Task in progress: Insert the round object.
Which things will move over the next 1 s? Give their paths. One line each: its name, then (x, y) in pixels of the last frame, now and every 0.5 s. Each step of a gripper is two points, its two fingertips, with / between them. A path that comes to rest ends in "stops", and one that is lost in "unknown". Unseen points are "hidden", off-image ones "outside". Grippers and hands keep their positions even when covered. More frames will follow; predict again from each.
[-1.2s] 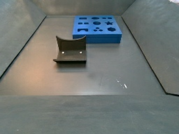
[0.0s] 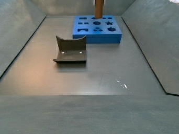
brown cylindrical peg: (99, 8) (98, 14) (96, 17)
robot gripper: (94, 5)/(104, 5) (93, 12)/(103, 12) (91, 16)/(101, 15)

